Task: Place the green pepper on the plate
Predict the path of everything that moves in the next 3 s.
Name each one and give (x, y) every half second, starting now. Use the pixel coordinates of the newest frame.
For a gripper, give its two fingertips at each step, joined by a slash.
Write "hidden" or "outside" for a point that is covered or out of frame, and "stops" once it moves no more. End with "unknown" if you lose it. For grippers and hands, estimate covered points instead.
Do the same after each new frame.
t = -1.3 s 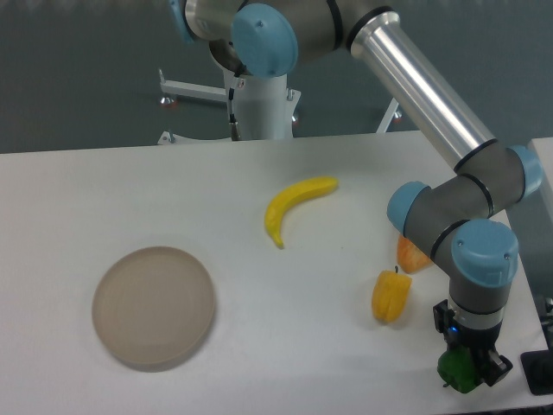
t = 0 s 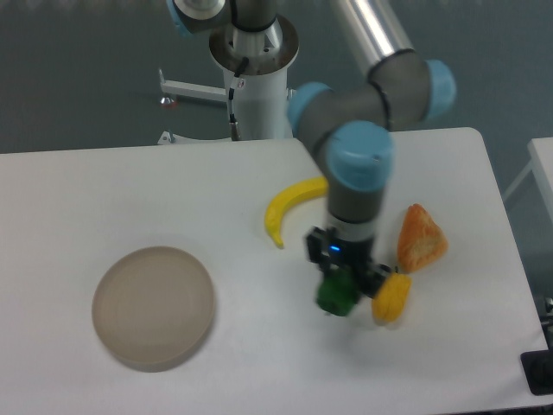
green pepper: (339, 290) (265, 294) (191, 297) (155, 299) (149, 300) (152, 298) (153, 294)
robot gripper: (324, 274)/(363, 291) (249, 279)/(287, 294) (174, 285)/(210, 297) (137, 287)/(173, 299) (131, 287)/(167, 302) (124, 284)/(171, 300) (164, 274)/(216, 298)

